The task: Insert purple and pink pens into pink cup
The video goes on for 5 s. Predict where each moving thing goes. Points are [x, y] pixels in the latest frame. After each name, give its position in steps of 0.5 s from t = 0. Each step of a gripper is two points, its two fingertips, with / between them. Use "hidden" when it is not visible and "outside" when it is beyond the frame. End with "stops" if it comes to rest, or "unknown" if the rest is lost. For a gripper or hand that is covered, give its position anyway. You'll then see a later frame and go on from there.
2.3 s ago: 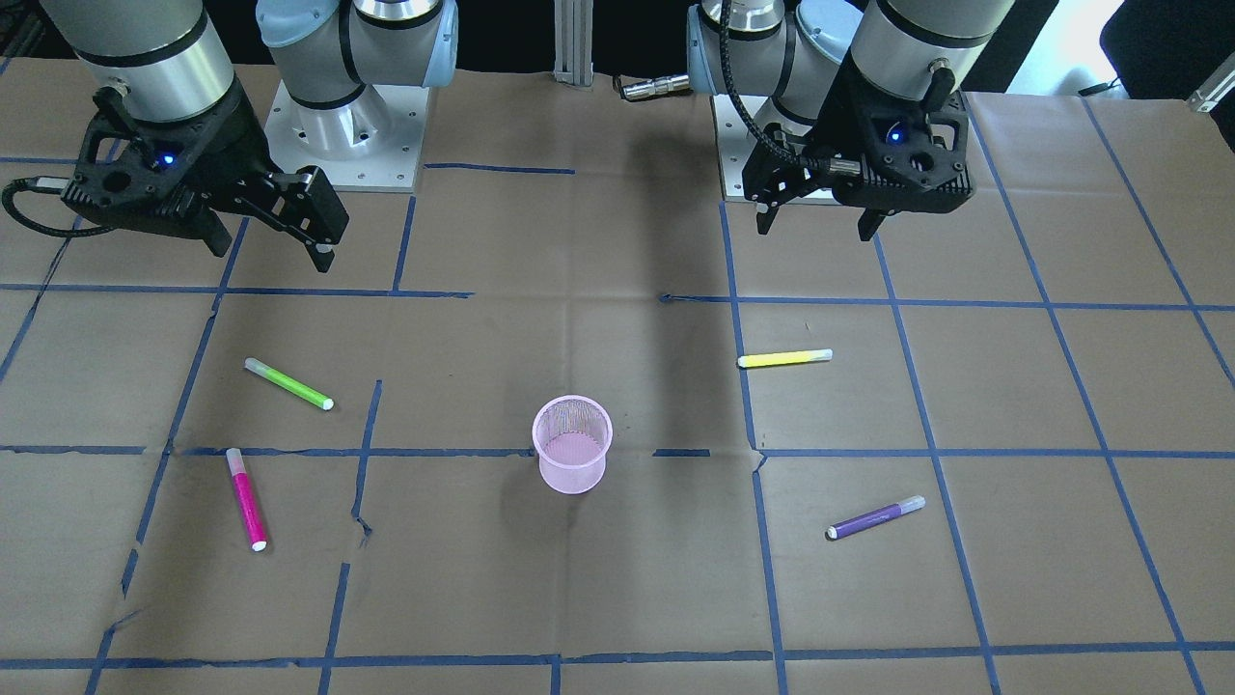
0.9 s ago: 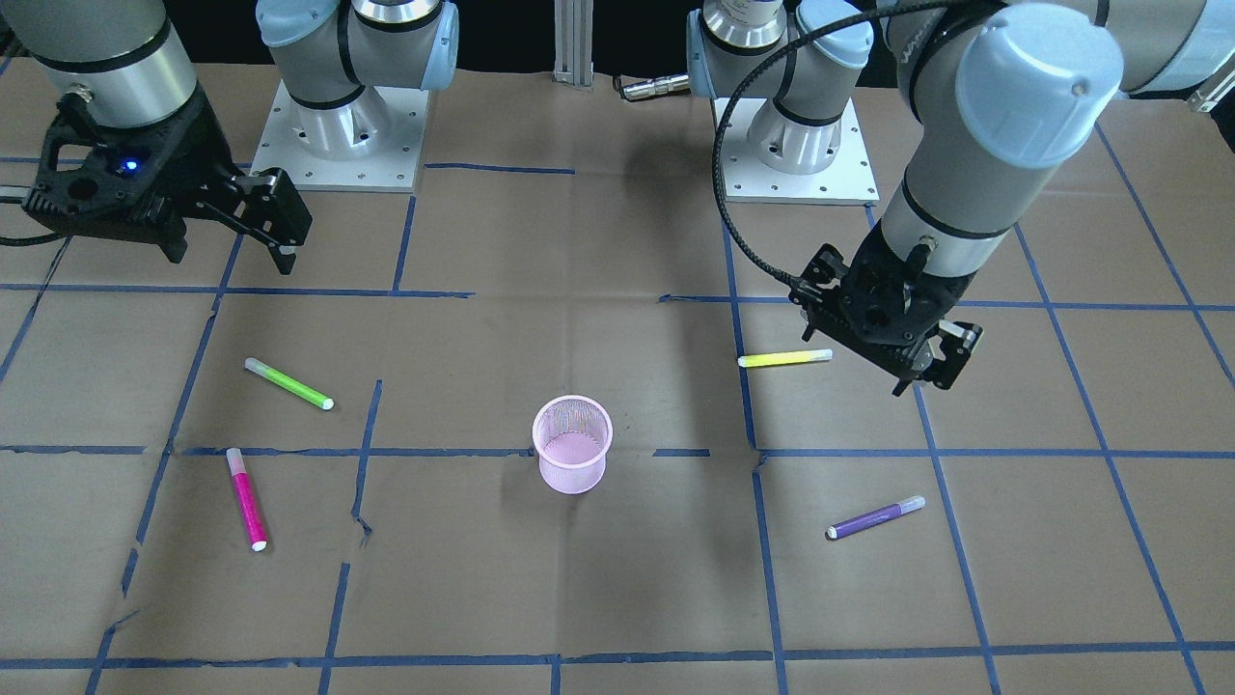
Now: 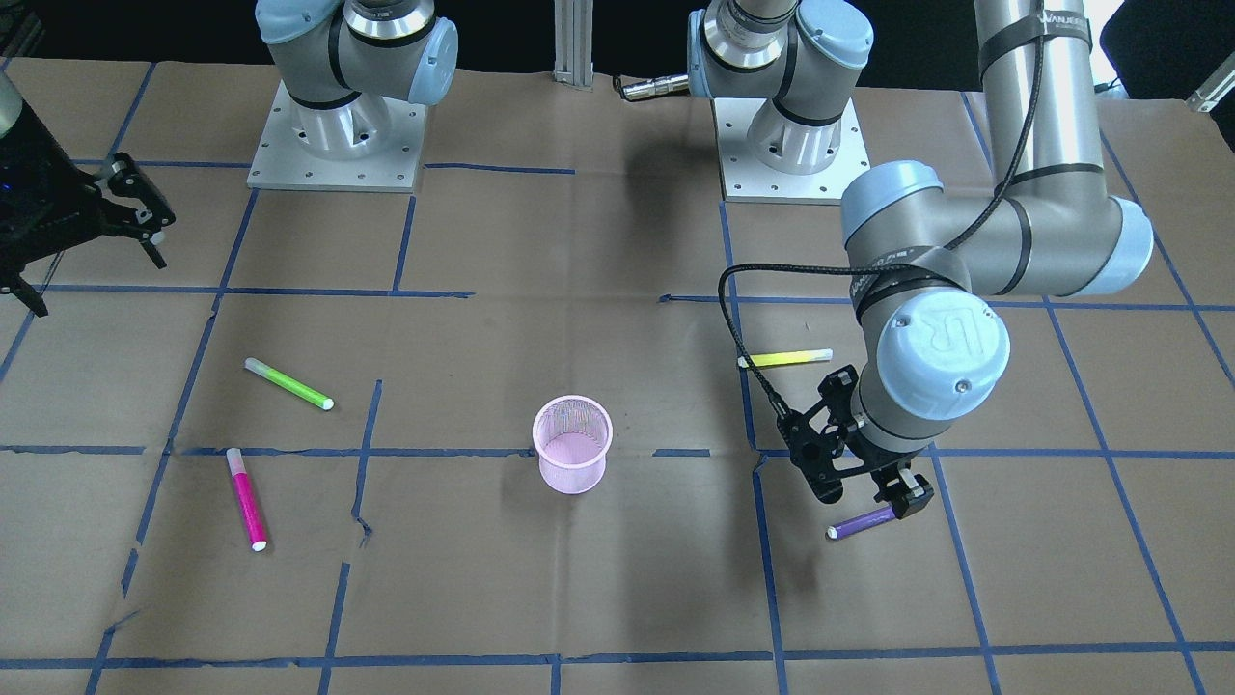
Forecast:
purple pen: [876, 517] [876, 517] [876, 517] [876, 517] [876, 517] [876, 517] [848, 472] [814, 415] [780, 359] [702, 343] [647, 347]
robot's left gripper: [881, 490]/[837, 421] [881, 534]/[848, 463] [870, 552]/[840, 484] [862, 554]/[834, 490] [857, 544]/[838, 501] [849, 526]/[843, 514] [839, 482]/[833, 469] [811, 415]/[806, 401] [722, 352]/[718, 338] [653, 323]/[649, 309] [626, 347]/[622, 333]
robot's right gripper: [160, 267]/[51, 308] [138, 301]/[31, 345] [221, 392]/[129, 429] [269, 453]/[194, 489] [263, 464]/[189, 500] [272, 483]/[198, 521] [286, 492]/[213, 533] [276, 494]/[204, 534] [255, 503]/[221, 522] [255, 504]/[230, 518] [250, 507]/[237, 515]

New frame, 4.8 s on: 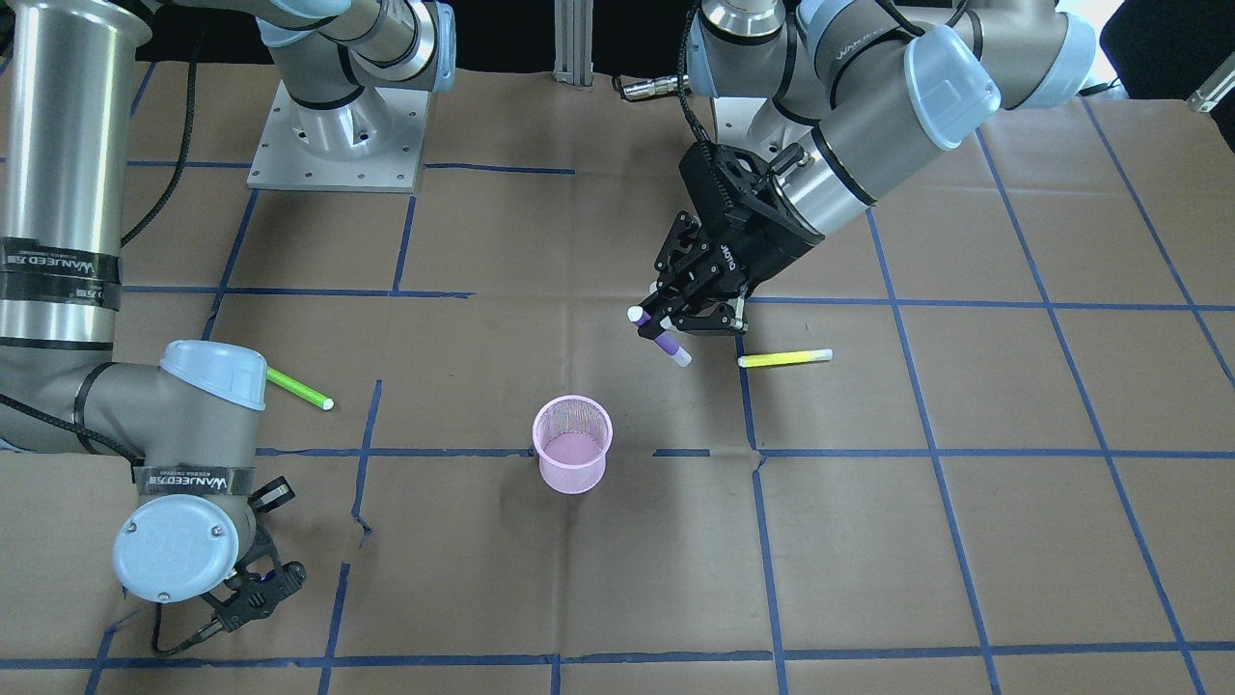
purple pen: [660, 336] [630, 360] [576, 395] [565, 431] stops
pink pen: hidden hidden [210, 525] [201, 491] [220, 449] [239, 405] [254, 339] [294, 334] [381, 341] [478, 349] [540, 366]
robot's left gripper: [639, 334]/[635, 320] [600, 358]/[596, 344] [552, 395]/[549, 381] [543, 432]/[539, 417] [545, 437]/[541, 423] [549, 451]/[543, 425] [578, 442]/[556, 375] [686, 339]/[642, 260] [778, 284]/[720, 211] [817, 286]/[735, 233] [829, 267]/[734, 256]
robot's right gripper: [252, 506]/[235, 516] [247, 509]/[234, 517] [224, 518]/[209, 527] [217, 481]/[201, 494] [257, 400]/[247, 416] [275, 346]/[270, 361] [271, 327]/[266, 342] [305, 324]/[300, 339] [408, 330]/[404, 344] [531, 343]/[526, 356] [579, 343]/[574, 356]

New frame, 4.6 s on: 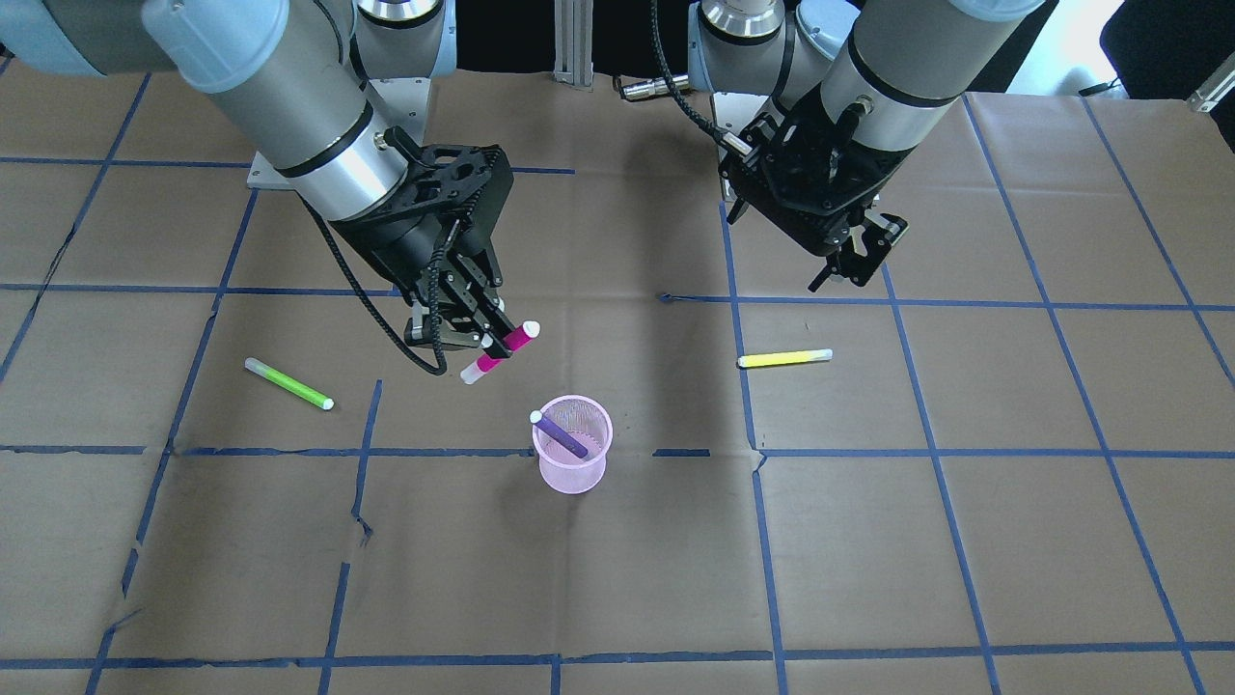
pink pen: [500, 351] [551, 370] [588, 390] [586, 410] [584, 430] [583, 442] stops
robot's left gripper: [822, 286]/[734, 241] [832, 262]/[737, 257] [868, 258]/[771, 259] [905, 251]/[810, 252] [910, 241]/[815, 242] stops
robot's right gripper: [545, 343]/[540, 356] [586, 348]/[580, 361] [602, 376]/[597, 388] [599, 391]/[593, 403] [598, 377]/[575, 421] [599, 386]/[552, 463] [515, 380]/[439, 442] [380, 297]/[286, 320] [352, 193]/[261, 193] [332, 192]/[239, 185] [328, 205]/[232, 199]

